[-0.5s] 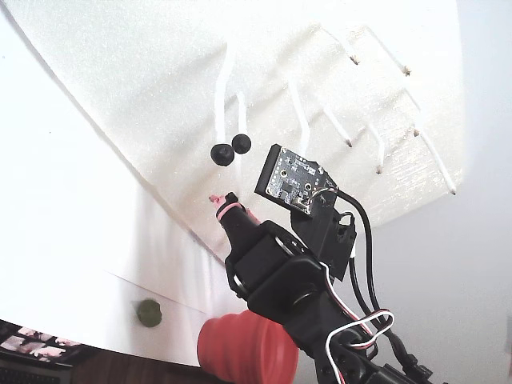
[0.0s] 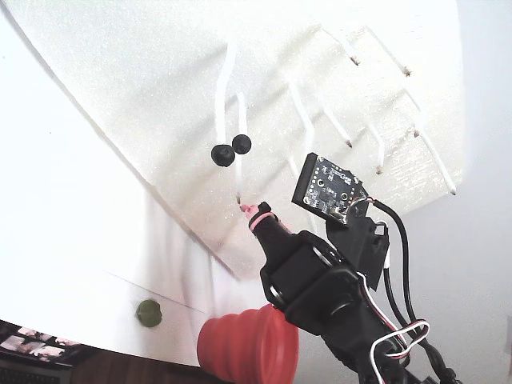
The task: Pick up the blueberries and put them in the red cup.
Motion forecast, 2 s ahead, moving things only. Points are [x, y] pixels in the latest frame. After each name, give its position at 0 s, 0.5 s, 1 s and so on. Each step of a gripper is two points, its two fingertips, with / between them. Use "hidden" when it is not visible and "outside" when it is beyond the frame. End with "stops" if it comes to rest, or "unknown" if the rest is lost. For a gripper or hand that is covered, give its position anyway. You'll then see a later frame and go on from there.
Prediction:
black gripper with pink tips: [242, 207]/[252, 208] [272, 234]/[282, 234] [299, 263]/[308, 263] [316, 295]/[325, 295] [322, 311]/[330, 311]

